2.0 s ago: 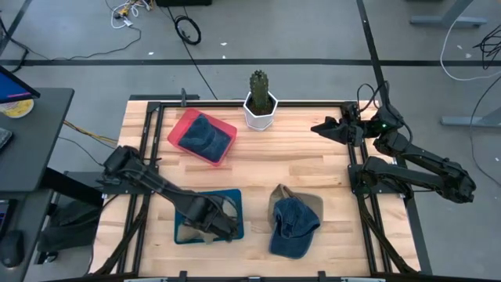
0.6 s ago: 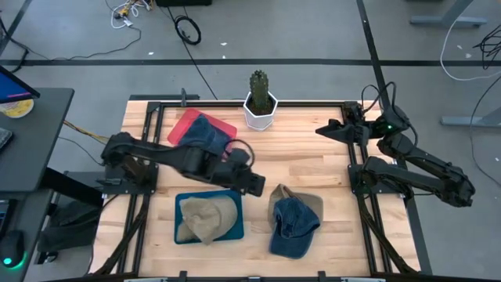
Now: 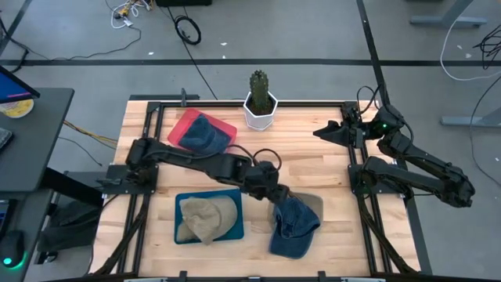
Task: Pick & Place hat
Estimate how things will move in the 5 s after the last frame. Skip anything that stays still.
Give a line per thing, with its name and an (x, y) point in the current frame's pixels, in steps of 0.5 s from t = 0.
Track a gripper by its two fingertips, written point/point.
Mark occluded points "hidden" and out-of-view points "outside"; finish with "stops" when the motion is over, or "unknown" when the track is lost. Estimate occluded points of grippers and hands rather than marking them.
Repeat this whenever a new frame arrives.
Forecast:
blue denim cap: (294, 227) (294, 227) (294, 228) (294, 228) (295, 228) (295, 228) (295, 228) (294, 228) (294, 225) (295, 215) (291, 209)
robot's left gripper: (270, 197)/(283, 201) (274, 207)/(288, 208) (273, 212)/(287, 214) (275, 209)/(289, 209) (266, 205)/(281, 208) (274, 211)/(288, 214) (271, 212)/(286, 215) (272, 217)/(281, 220) (285, 215)/(285, 215) (288, 203)/(288, 203) (286, 195)/(286, 196)

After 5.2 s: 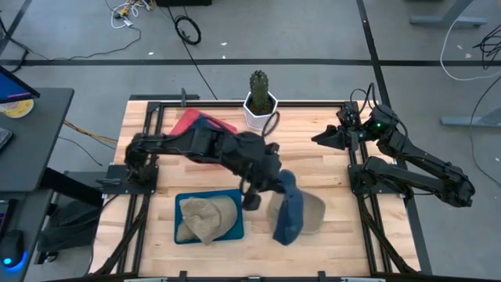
blue denim cap: (288, 208) (293, 193) (293, 166) (285, 158) (283, 154) (282, 154) (283, 154) (285, 153) (284, 153) (284, 149) (287, 147)
robot's left gripper: (286, 191)/(285, 191) (285, 174)/(284, 174) (288, 149)/(287, 150) (288, 137)/(288, 137) (287, 131)/(287, 132) (286, 131)/(285, 131) (283, 126)/(283, 127) (285, 126)/(285, 126) (285, 126)/(284, 127) (279, 104)/(279, 114) (254, 92)/(258, 95)
robot's right gripper: (317, 142)/(312, 140) (328, 142)/(317, 138) (329, 143)/(315, 139) (320, 152)/(306, 147) (325, 152)/(309, 146) (329, 154)/(312, 149) (329, 155)/(312, 149) (321, 152)/(310, 148) (314, 150)/(314, 150) (316, 150)/(315, 150) (320, 146)/(319, 146)

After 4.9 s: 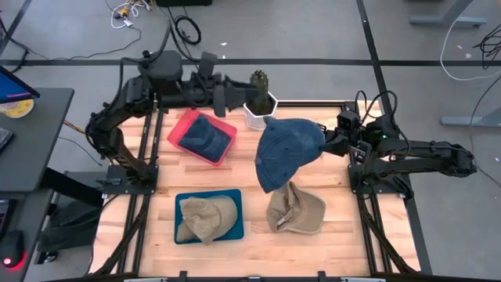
blue denim cap: (287, 151) (287, 128) (284, 120) (283, 123) (279, 132) (241, 143) (223, 134) (213, 133) (206, 137) stops
robot's left gripper: (258, 88)/(261, 94) (254, 110)/(259, 113) (265, 123)/(270, 129) (264, 126)/(266, 128) (262, 129)/(262, 129) (242, 136)/(242, 137) (218, 130)/(219, 131) (215, 120)/(216, 121) (211, 122)/(212, 122) (215, 130)/(215, 131) (215, 135)/(215, 136)
robot's right gripper: (319, 149)/(319, 148) (318, 130)/(318, 130) (314, 130)/(314, 129) (313, 129)/(312, 129) (318, 140)/(311, 136) (322, 148)/(308, 143) (318, 149)/(306, 144) (316, 148)/(304, 143) (315, 147)/(303, 143) stops

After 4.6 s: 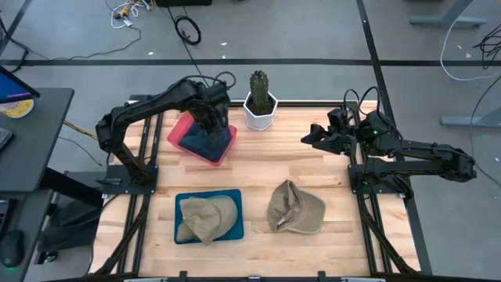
robot's left gripper: (214, 132)/(215, 133) (219, 136)/(220, 136) (219, 127)/(219, 128) (229, 132)/(230, 133) (225, 128)/(226, 129) (223, 128)/(224, 128) (221, 133)/(222, 134) (213, 131)/(213, 131) (205, 131)/(206, 132) (199, 125)/(205, 128) (186, 125)/(200, 129)

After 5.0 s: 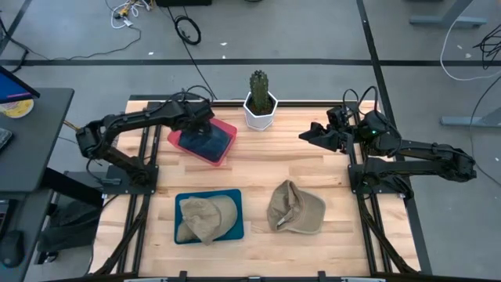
robot's left gripper: (186, 125)/(200, 129) (177, 116)/(192, 119) (172, 117)/(187, 121) (168, 116)/(183, 121) (188, 109)/(202, 114) (226, 121)/(233, 133) (233, 128)/(238, 141) stops
robot's right gripper: (309, 141)/(300, 137) (309, 141)/(299, 137) (309, 141)/(299, 137) (310, 140)/(300, 137) (310, 147)/(304, 143) (323, 166)/(326, 159) (317, 187)/(321, 181) (318, 199)/(323, 190) (314, 206)/(319, 196) (314, 204)/(316, 199) (316, 205)/(316, 205)

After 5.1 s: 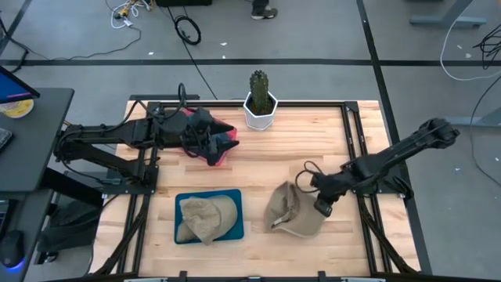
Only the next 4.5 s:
beige cap: (294, 211) (292, 203) (306, 180) (302, 188) (297, 189) (293, 190) (289, 186) (285, 186) (277, 187) (266, 180)
robot's left gripper: (234, 128)/(239, 142) (237, 130)/(240, 147) (240, 135)/(241, 159) (258, 143)/(257, 167) (260, 156)/(254, 180) (270, 163)/(262, 186) (269, 168)/(262, 187) (266, 177)/(265, 178) (266, 171)/(266, 172) (260, 160)/(260, 160)
robot's right gripper: (316, 205)/(316, 205) (316, 204)/(316, 204) (319, 188)/(319, 188) (318, 196)/(318, 196) (315, 197)/(314, 197) (311, 199)/(310, 199) (305, 195)/(305, 195) (304, 192)/(304, 192) (309, 189)/(303, 191) (324, 188)/(313, 190)

